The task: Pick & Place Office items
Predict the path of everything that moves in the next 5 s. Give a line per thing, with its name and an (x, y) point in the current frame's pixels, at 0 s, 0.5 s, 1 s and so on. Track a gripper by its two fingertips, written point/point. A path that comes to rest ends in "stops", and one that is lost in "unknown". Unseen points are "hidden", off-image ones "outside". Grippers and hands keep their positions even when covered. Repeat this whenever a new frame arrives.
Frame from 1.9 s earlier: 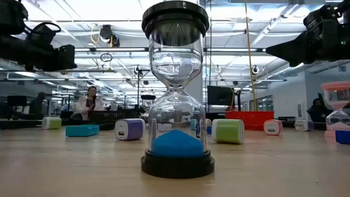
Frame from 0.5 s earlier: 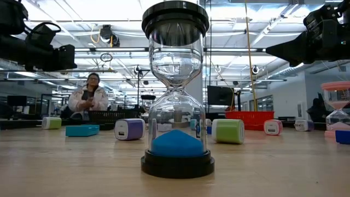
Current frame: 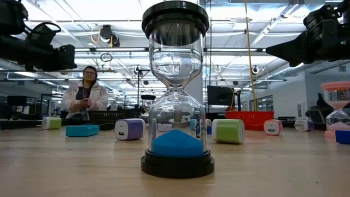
robot's right gripper: (267, 72)/(267, 72) (267, 72)/(267, 72) (267, 72)/(267, 72) (267, 72)/(267, 72) (268, 52)/(268, 52) (255, 67)/(255, 67) (253, 78)/(253, 78) (251, 99)/(255, 101) (247, 98)/(254, 100) (239, 97)/(239, 97) (250, 105)/(253, 106)

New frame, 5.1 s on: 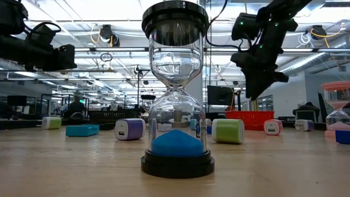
small red block: (255, 127) (255, 127) (255, 127) (255, 127) (255, 127) (255, 127) (255, 124) (256, 111) (256, 103) hidden hidden
robot's right gripper: (249, 105)/(254, 107) (251, 102)/(262, 104) (244, 121)/(256, 122) (241, 120)/(254, 120) (247, 129)/(259, 129) (254, 137)/(264, 137) (259, 139)/(267, 138) (256, 113)/(264, 114) (256, 116)/(264, 116) (259, 125)/(267, 125) (257, 123)/(266, 123)

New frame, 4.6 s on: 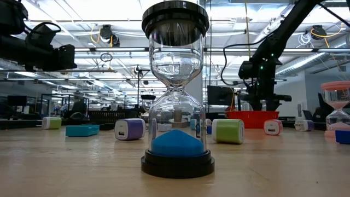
robot's left gripper: (76, 66)/(78, 66) (76, 66)/(78, 66) (76, 66)/(78, 66) (76, 66)/(78, 66) (76, 66)/(78, 66) (76, 66)/(78, 66) (76, 66)/(78, 66) (76, 66)/(78, 66) (76, 61)/(78, 60) (80, 58)/(82, 57) (96, 61)/(96, 61)
robot's right gripper: (259, 127)/(268, 127) (256, 121)/(266, 121) (252, 110)/(253, 110) (249, 119)/(249, 119) (238, 117)/(238, 117) (227, 100)/(228, 100) (219, 72)/(219, 73) (232, 64)/(232, 64) (246, 47)/(246, 47) (250, 52)/(250, 52) (250, 53)/(250, 53)

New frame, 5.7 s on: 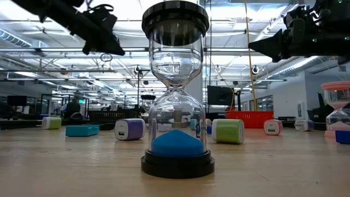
black-capped hourglass with reddish sand: (148, 111) (148, 111) (148, 111) (148, 111) (148, 111) (147, 111) (147, 110) (126, 76) (106, 82) (108, 98) (109, 109)
robot's left gripper: (127, 54)/(127, 54) (143, 58)/(145, 56) (145, 63)/(154, 57) (150, 85)/(163, 79) (144, 98)/(158, 95) (144, 108)/(155, 108) (145, 105)/(153, 104) (123, 73)/(131, 72) (102, 80)/(112, 80) (108, 95)/(117, 96) (103, 107)/(113, 108)
robot's right gripper: (250, 52)/(250, 52) (249, 55)/(249, 55) (249, 57)/(249, 57) (249, 57)/(249, 57) (249, 57)/(249, 57) (249, 57)/(249, 57) (249, 57)/(249, 57) (249, 63)/(249, 63) stops

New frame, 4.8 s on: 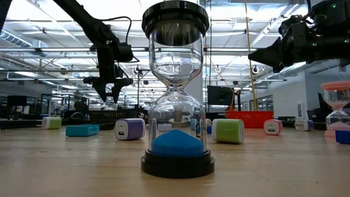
robot's left gripper: (106, 103)/(116, 103) (105, 108)/(115, 109) (105, 108)/(114, 109) (104, 108)/(114, 109) (101, 106)/(114, 109) (102, 88)/(116, 89) (116, 74)/(123, 74) (149, 58)/(151, 57) (143, 70)/(143, 70) (148, 59)/(149, 59) (143, 52)/(143, 51)
robot's right gripper: (249, 63)/(249, 63) (249, 65)/(249, 65) (249, 65)/(249, 65) (249, 65)/(249, 65) (249, 65)/(249, 65) (249, 65)/(249, 65) (249, 65)/(249, 65) (250, 65)/(250, 65) (250, 65)/(250, 65) (249, 55)/(249, 55) (239, 52)/(239, 52)

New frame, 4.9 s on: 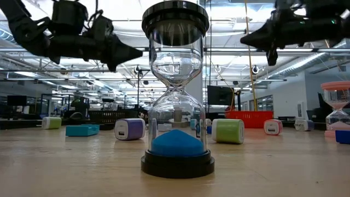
pink USB charger: (273, 127) (273, 127) (273, 127) (274, 127) (279, 127) (289, 128) (291, 128) (291, 128) (287, 92) (325, 45) hidden
robot's right gripper: (241, 48)/(241, 48) (245, 67)/(245, 67) (251, 99)/(259, 100) (259, 113)/(275, 114) (260, 137)/(280, 137) (256, 132)/(270, 133) (276, 121)/(293, 122) (282, 144)/(296, 142) (266, 116)/(275, 118) outside outside

